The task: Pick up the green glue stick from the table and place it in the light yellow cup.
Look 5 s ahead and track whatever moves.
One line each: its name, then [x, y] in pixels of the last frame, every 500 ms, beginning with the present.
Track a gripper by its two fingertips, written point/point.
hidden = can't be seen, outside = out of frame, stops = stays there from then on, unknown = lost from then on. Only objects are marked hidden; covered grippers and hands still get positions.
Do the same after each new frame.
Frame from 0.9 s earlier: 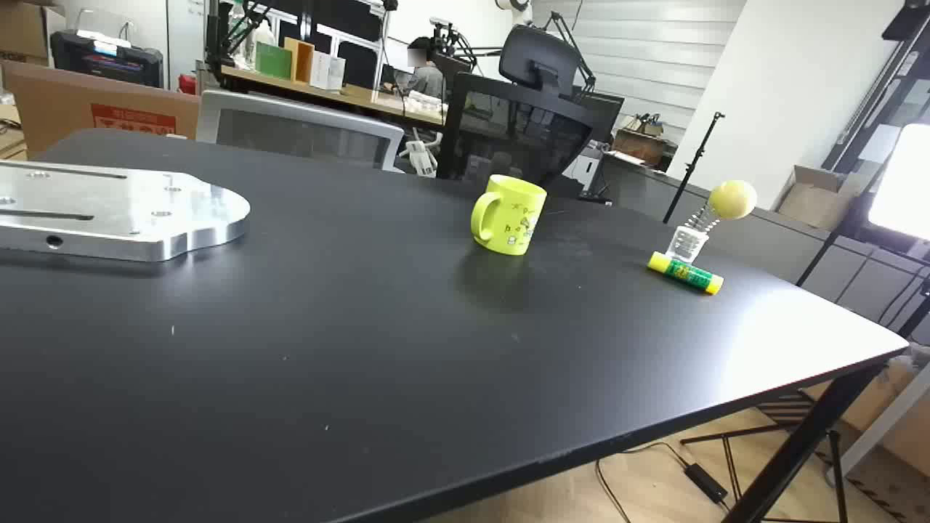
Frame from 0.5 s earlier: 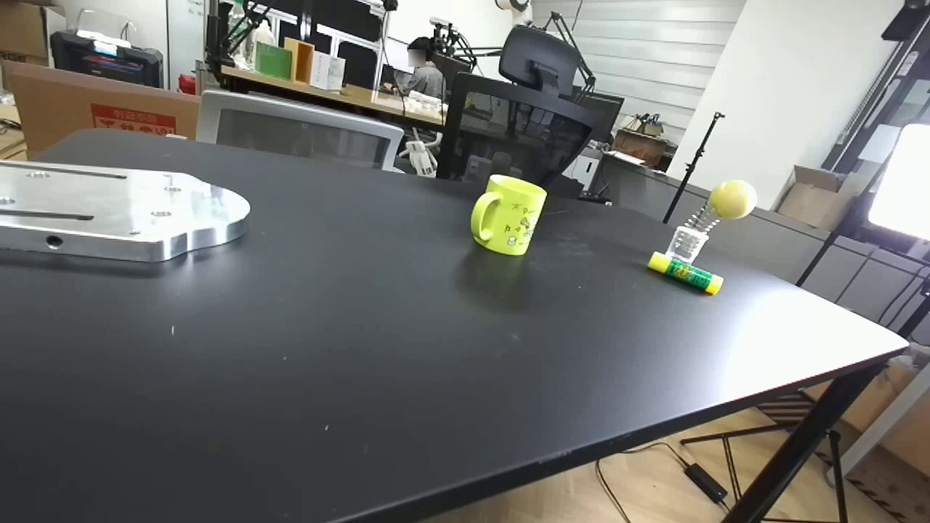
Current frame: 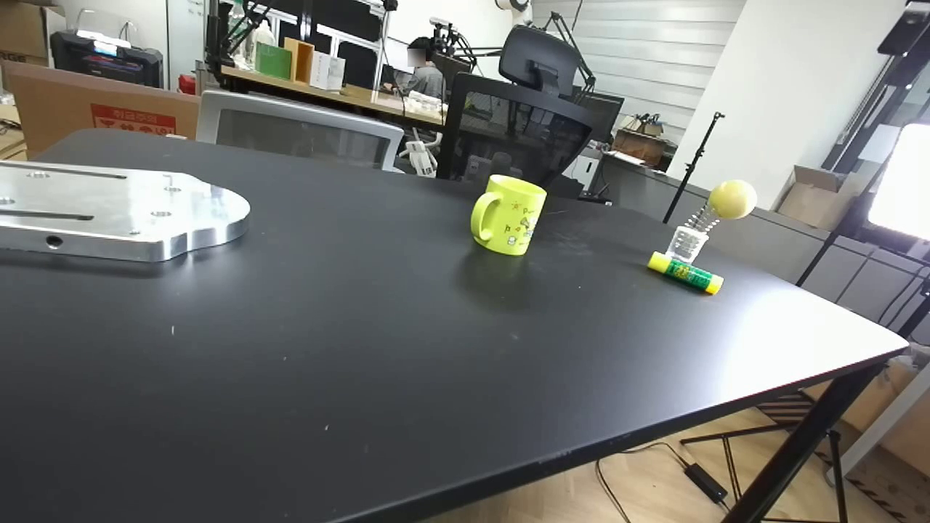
green glue stick with yellow ends: [684, 273] [684, 273] [684, 273] [684, 273] [684, 273] [684, 273] [684, 273] [684, 274] [690, 273] [685, 247] [671, 206]
gripper: [892, 84]/[888, 56] [762, 117]/[763, 110] [687, 144]/[683, 145] [682, 152]/[678, 153] [673, 208]/[667, 216] [671, 236]/[664, 245] [672, 250]/[667, 261] [673, 265]/[669, 274] [675, 273]/[672, 277] [682, 252]/[674, 252] [679, 212]/[666, 206]

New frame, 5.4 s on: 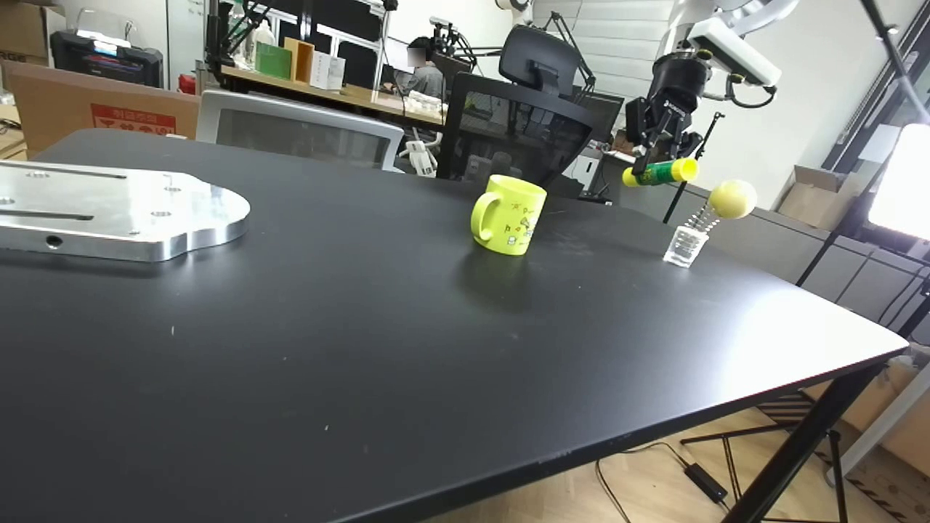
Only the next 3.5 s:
green glue stick with yellow ends: [660, 173] [608, 151] [556, 128] [536, 127] [537, 141] [540, 152] [525, 186] [514, 211]
gripper: [654, 186]/[638, 177] [603, 161]/[588, 150] [547, 141]/[530, 126] [523, 158]/[506, 141] [527, 173]/[511, 156] [537, 178]/[520, 162] [552, 175]/[515, 138] unknown

